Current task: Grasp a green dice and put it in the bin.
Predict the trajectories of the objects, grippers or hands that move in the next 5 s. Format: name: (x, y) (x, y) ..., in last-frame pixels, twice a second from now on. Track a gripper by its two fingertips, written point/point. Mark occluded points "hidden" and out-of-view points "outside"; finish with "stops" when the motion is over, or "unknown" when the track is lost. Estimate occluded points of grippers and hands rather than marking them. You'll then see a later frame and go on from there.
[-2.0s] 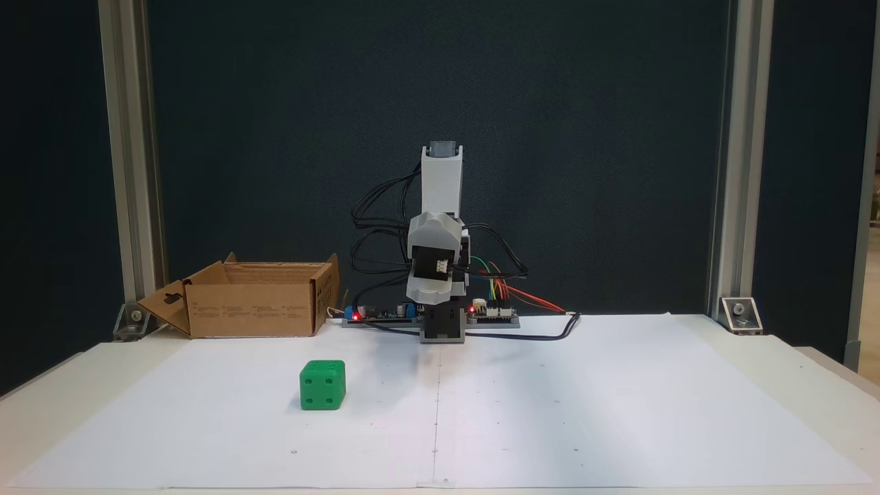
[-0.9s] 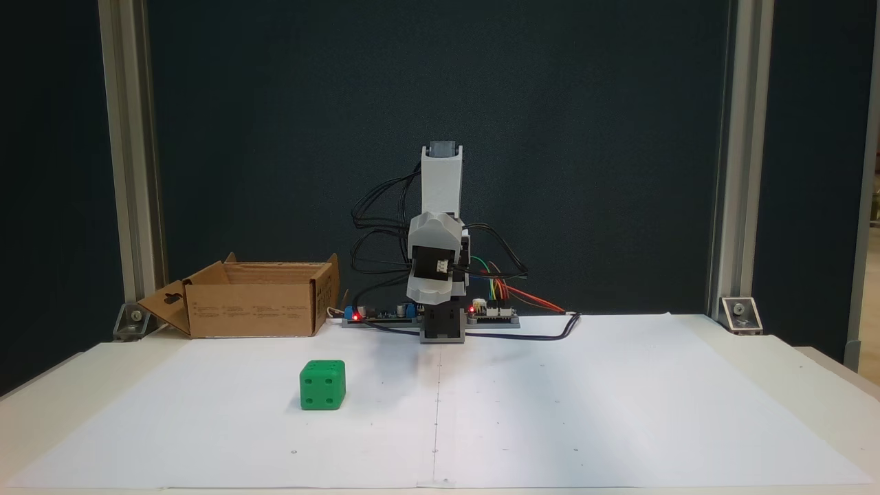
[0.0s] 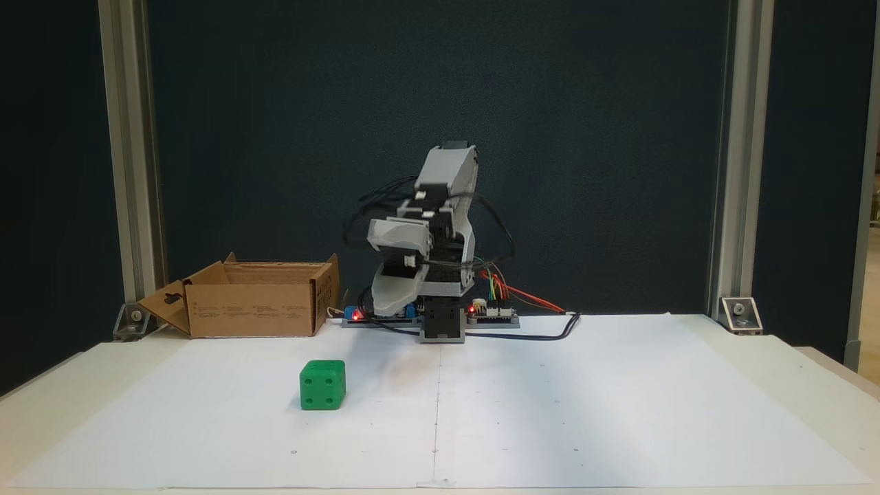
gripper: (381, 225)/(384, 281) (320, 219)/(345, 258) (328, 283)/(362, 282) (307, 287)/(334, 283) (312, 306)/(335, 297) (313, 316)/(333, 307) (317, 338)/(332, 323) (313, 346)/(329, 330) (315, 372)/(331, 355) (305, 378)/(323, 362) (307, 381)/(325, 364)

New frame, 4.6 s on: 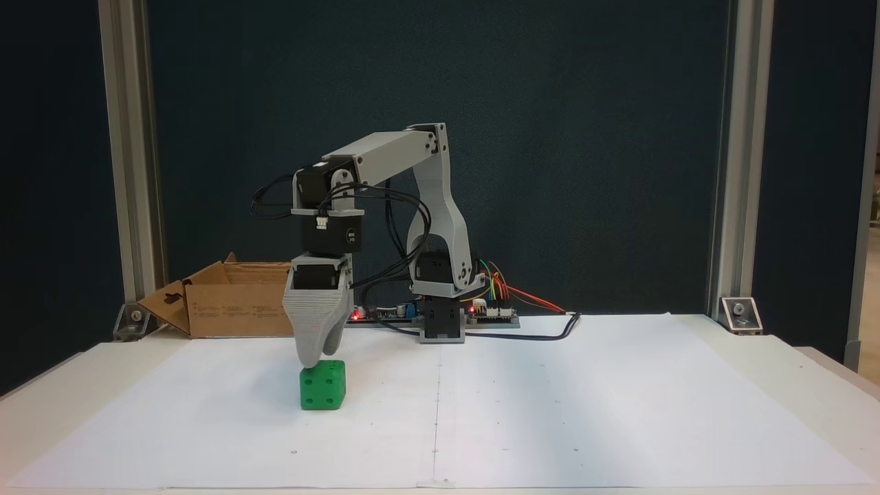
green dice: (323, 385) (323, 385) (323, 385) (323, 385) (323, 385) (324, 383) (324, 381) (327, 308) (330, 217) (291, 233) (260, 254)
gripper: (302, 377)/(321, 361) (307, 382)/(326, 364) (307, 395)/(325, 376) (304, 406)/(322, 385) (305, 417)/(323, 395) (306, 421)/(323, 400) (313, 415)/(322, 404) (327, 328)/(339, 320) (294, 230)/(316, 235) (254, 207)/(275, 216) (232, 260)/(253, 266)

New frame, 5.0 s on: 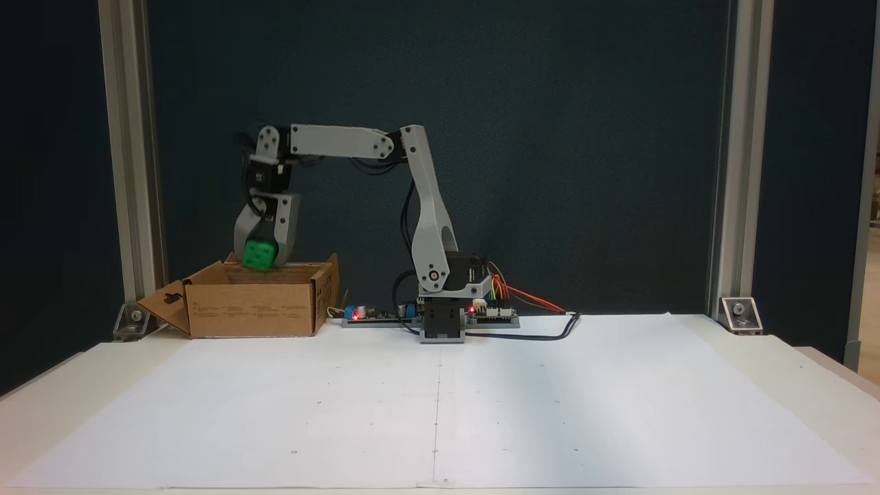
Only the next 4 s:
gripper: (232, 260)/(253, 266) (211, 256)/(250, 267) (178, 134)/(224, 176) (403, 200)/(423, 241) (425, 260)/(432, 304) (431, 258)/(430, 311) (436, 209)/(429, 266) (439, 159)/(431, 211) (440, 159)/(432, 211)

